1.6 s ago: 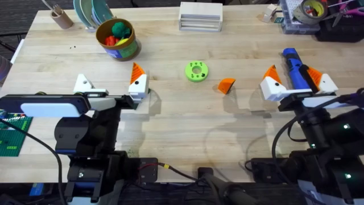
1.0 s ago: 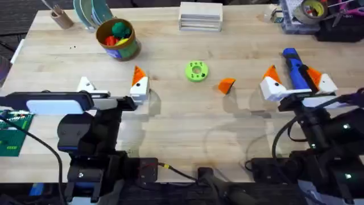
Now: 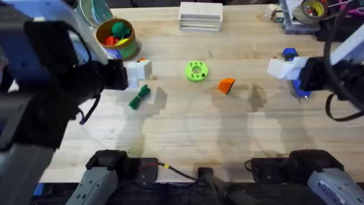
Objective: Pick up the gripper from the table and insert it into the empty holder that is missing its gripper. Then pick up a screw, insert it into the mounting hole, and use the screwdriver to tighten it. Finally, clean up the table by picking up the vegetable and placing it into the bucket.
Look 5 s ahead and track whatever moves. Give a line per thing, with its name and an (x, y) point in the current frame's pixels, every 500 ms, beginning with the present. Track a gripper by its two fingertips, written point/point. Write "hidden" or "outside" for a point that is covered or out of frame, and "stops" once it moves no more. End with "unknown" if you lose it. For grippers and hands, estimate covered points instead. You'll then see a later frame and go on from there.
left gripper: (94, 59)/(143, 58) (107, 77)/(148, 77) (114, 85)/(151, 87) (91, 52)/(145, 55) (68, 19)/(138, 24) (60, 8)/(141, 14) (57, 5)/(144, 10) (74, 29)/(149, 33) (90, 50)/(155, 54) (102, 60)/(161, 65) (115, 69)/(167, 76)

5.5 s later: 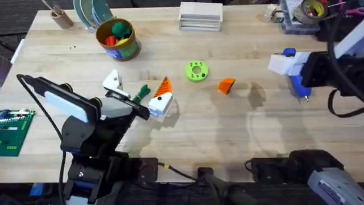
orange gripper fingertip: (226, 85) (226, 85) (226, 85) (226, 85) (226, 85) (226, 85) (226, 85) (226, 85) (226, 85) (226, 85) (235, 63)
left gripper: (115, 69)/(167, 76) (115, 69)/(167, 76) (118, 69)/(168, 78) (139, 72)/(185, 97) (150, 77)/(192, 109) stops
right gripper: (275, 59)/(304, 61) (275, 59)/(304, 61) (275, 59)/(304, 61) (275, 59)/(304, 61) (254, 74)/(280, 64) (226, 91)/(246, 73) (224, 92)/(242, 74) (224, 92)/(242, 74) (224, 93)/(237, 79) (226, 89)/(233, 83) (236, 64)/(242, 65)

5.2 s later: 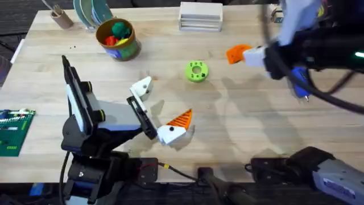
orange gripper fingertip: (238, 54) (208, 59) (182, 67) (168, 82) (165, 83) (161, 83) (157, 85) (153, 86) (153, 86) (156, 88) (159, 90)
left gripper: (150, 77)/(192, 109) (150, 77)/(192, 109) (150, 77)/(192, 109) (150, 77)/(192, 109) (148, 76)/(191, 107) (147, 75)/(189, 106) (146, 75)/(189, 105) (146, 76)/(189, 105) (147, 76)/(189, 105) (152, 78)/(192, 111) (175, 85)/(193, 114)
right gripper: (239, 54)/(246, 59) (210, 58)/(215, 64) (184, 65)/(188, 71) (169, 79)/(173, 85) (166, 79)/(170, 85) (162, 79)/(166, 86) (155, 81)/(159, 87) (147, 81)/(152, 88) (147, 80)/(151, 87) (150, 80)/(155, 88) (155, 79)/(160, 89)

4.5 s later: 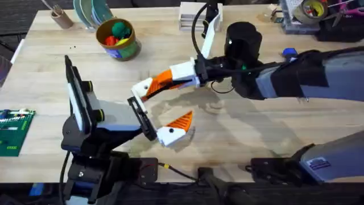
left gripper: (152, 78)/(192, 111) (175, 85)/(193, 114) stops
right gripper: (150, 80)/(155, 88) (155, 79)/(160, 89) (165, 55)/(174, 65) (177, 39)/(190, 47) (189, 63)/(205, 60) (195, 77)/(207, 68) (197, 79)/(206, 71) (199, 79)/(205, 72) (200, 78)/(204, 74) stops

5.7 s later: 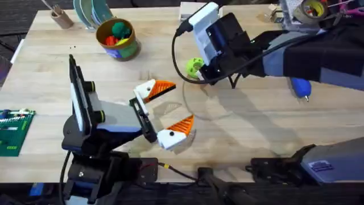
right gripper: (201, 74)/(205, 71) (204, 76)/(207, 73) (206, 78)/(209, 75) (196, 70)/(199, 68) (185, 62)/(189, 60) (158, 69)/(161, 67) (148, 82)/(152, 80) (148, 86)/(151, 84) (147, 88)/(151, 86) (148, 90)/(151, 88) (147, 98)/(155, 81)

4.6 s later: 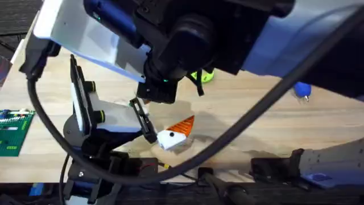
orange gripper fingertip: (159, 91) hidden (160, 91) (163, 94) (166, 99) (170, 103) stops
small black screw: hidden hidden (150, 89) (152, 94) (154, 99) (156, 104) stops
left gripper: (176, 87)/(194, 116) (176, 87)/(193, 115) (177, 87)/(194, 116) (179, 91)/(192, 112) (182, 96)/(188, 107) (185, 100)/(185, 102) stops
right gripper: (148, 91)/(151, 88) (146, 100)/(156, 80) (146, 75)/(167, 51) (196, 58)/(222, 46) (258, 44)/(289, 46) (320, 30)/(355, 46) (300, 54)/(332, 65) (292, 55)/(321, 61) (283, 64)/(308, 61) (281, 67)/(305, 60) (279, 69)/(303, 61)

